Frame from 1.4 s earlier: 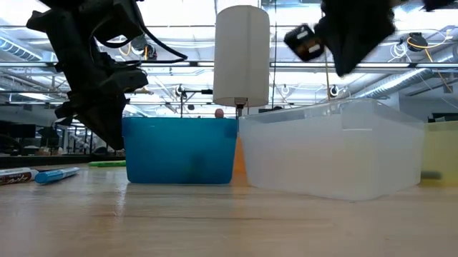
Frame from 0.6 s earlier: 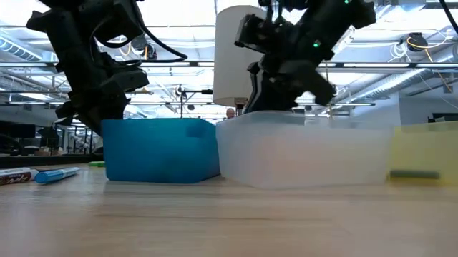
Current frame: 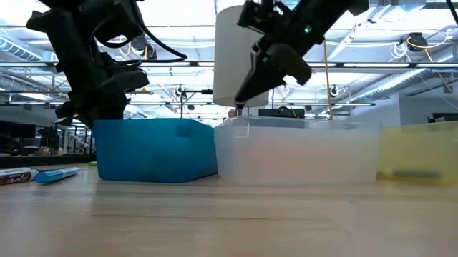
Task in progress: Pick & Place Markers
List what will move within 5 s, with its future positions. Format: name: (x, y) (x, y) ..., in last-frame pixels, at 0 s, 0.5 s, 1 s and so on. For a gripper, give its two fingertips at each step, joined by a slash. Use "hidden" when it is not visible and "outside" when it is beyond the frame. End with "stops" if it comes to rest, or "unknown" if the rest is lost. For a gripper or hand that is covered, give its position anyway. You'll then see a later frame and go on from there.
yellow plastic bin: (423, 153) (423, 153) (423, 153) (423, 153) (422, 153) (420, 153) (406, 153) (388, 153) (389, 153) (395, 153) (406, 153)
dark marker: (416, 174) (415, 174) (415, 174) (415, 174) (414, 174) (410, 174) (395, 172) (388, 171) (391, 171) (403, 171) (412, 171)
robot's left gripper: (123, 149)/(125, 148) (124, 148)/(126, 148) (126, 147)/(127, 147) (130, 145)/(132, 145) (134, 143)/(136, 142) stops
robot's right gripper: (238, 106)/(238, 106) (252, 141)/(252, 141) (231, 127)/(231, 127) (298, 109)/(298, 109) (349, 158)/(349, 158) (352, 157)/(352, 157) (365, 149)/(365, 149) (332, 149)/(332, 149) (322, 153)/(322, 153) (342, 151)/(342, 151) (417, 147)/(417, 147)

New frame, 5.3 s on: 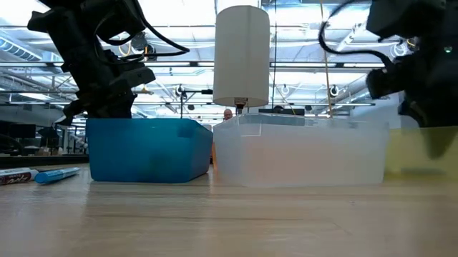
dark marker: (422, 172) (403, 174) (389, 175) (398, 176) (401, 176) (399, 176) (393, 176) stops
lime green marker: (6, 172) (6, 172) (6, 172) (6, 172) (6, 172) (6, 172) (6, 172) (24, 143) (83, 80) (171, 7) (197, 2)
robot's left gripper: (134, 143)/(135, 143) (134, 143)/(135, 143) (140, 129)/(140, 129) (103, 77)/(103, 74) outside outside/(8, 167) outside outside (103, 77)/(106, 76) outside outside
robot's right gripper: (430, 164)/(430, 164) (367, 143)/(367, 143) (358, 117)/(358, 117) (320, 64)/(320, 64) (297, 39)/(297, 40) (298, 39)/(297, 40) (299, 41)/(297, 42) (302, 51)/(300, 52) (300, 48)/(299, 50) (262, 17)/(261, 23) outside

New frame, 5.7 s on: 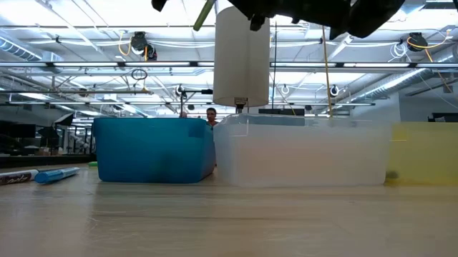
black and white marker: (18, 177) (18, 177) (18, 177) (18, 177) (18, 177) (18, 177) (18, 177) (18, 177) (18, 177) (16, 175) (30, 178)
blue marker: (57, 174) (57, 174) (57, 174) (57, 174) (57, 174) (57, 174) (57, 174) (57, 174) (57, 174) (96, 175) (97, 175)
robot's left gripper: outside outside outside (170, 34)/(174, 27) (156, 49)/(159, 44) (131, 62)/(136, 54) (21, 119)/(44, 110) outside outside outside (60, 90)/(60, 90)
robot's right gripper: outside outside outside (314, 47)/(313, 48) (357, 94)/(354, 100) (327, 25)/(318, 39) outside/(315, 8) outside/(316, 8) outside outside outside

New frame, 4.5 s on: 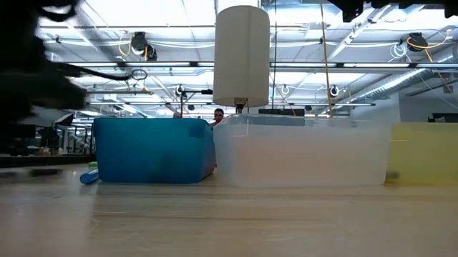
blue plastic bin: (155, 150) (155, 150) (155, 150) (155, 150) (155, 150) (155, 150) (155, 150) (155, 150) (158, 150) (173, 150) (173, 150)
clear plastic bin: (301, 151) (301, 151) (301, 151) (301, 151) (301, 151) (301, 151) (301, 151) (301, 151) (302, 151) (316, 151) (316, 151)
dark marker: (391, 176) (391, 176) (391, 176) (391, 176) (391, 176) (391, 176) (391, 176) (391, 176) (392, 176) (412, 176) (413, 176)
black and white marker: (16, 175) (30, 178) (39, 185) (40, 185) (40, 185) (40, 185) (40, 185) (40, 185) (42, 184) (37, 183) (133, 45)
blue marker: (96, 175) (97, 175) (97, 175) (97, 175) (97, 175) (97, 175) (97, 175) (97, 175) (106, 175) (119, 175) (119, 175)
robot's left gripper: outside (60, 90)/(60, 90) (118, 66)/(128, 44) (39, 148)/(51, 142) (50, 66)/(50, 66) (63, 104)/(82, 106) (27, 143)/(73, 155) (18, 179)/(56, 189) (30, 216)/(53, 219) (16, 194)/(23, 195) (122, 56)/(126, 53)
robot's right gripper: outside outside outside/(313, 0) outside/(313, 1) outside/(313, 1) outside/(313, 2) outside/(314, 3) outside/(313, 2) outside/(314, 6) outside/(314, 8) outside/(309, 14)

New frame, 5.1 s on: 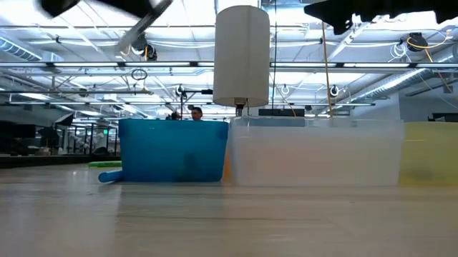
black and white marker: (152, 17) (191, 18) (229, 19) (265, 21) (289, 31) (356, 64) (381, 100) hidden hidden hidden hidden
blue marker: (119, 175) (119, 175) (119, 175) (119, 175) (119, 175) (119, 175) (119, 175) (122, 175) (120, 174) (83, 172) (58, 170)
robot's left gripper: (152, 27)/(155, 24) (233, 1)/outside outside outside (257, 8)/(261, 4) (194, 64)/(199, 61) (159, 86)/(165, 83) (128, 121)/(131, 117) (125, 173)/(129, 174) (55, 171)/(58, 171) (17, 166)/(23, 169)
robot's right gripper: outside/(304, 14) outside outside outside (273, 12)/(272, 13) (343, 55)/(341, 57) (373, 115)/(370, 118) (360, 25)/(340, 50) (367, 8)/(343, 36) stops

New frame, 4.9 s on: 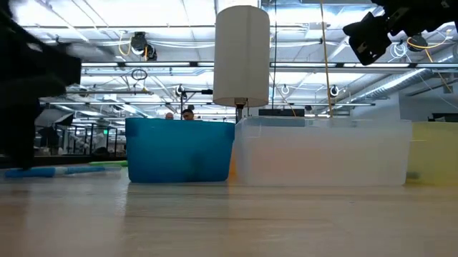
blue marker: (62, 171) (49, 170) (47, 169) (48, 169) (88, 133) (137, 80) (185, 26) (213, 4) (228, 3) (294, 32) (373, 71)
robot's left gripper: (26, 168)/(28, 169) (53, 150)/(65, 158) (37, 178)/(47, 188) (46, 183)/(50, 185) (93, 147)/(94, 147) (167, 16)/(168, 13) outside outside outside (198, 42)/(198, 33) (201, 48)/(203, 40)
robot's right gripper: (367, 10)/(344, 37) (367, 11)/(344, 37) (378, 6)/(351, 34) (379, 6)/(352, 34) (378, 6)/(351, 34) (322, 19)/(309, 40) outside/(265, 7) outside outside (307, 12)/(306, 14) (361, 77)/(360, 78)

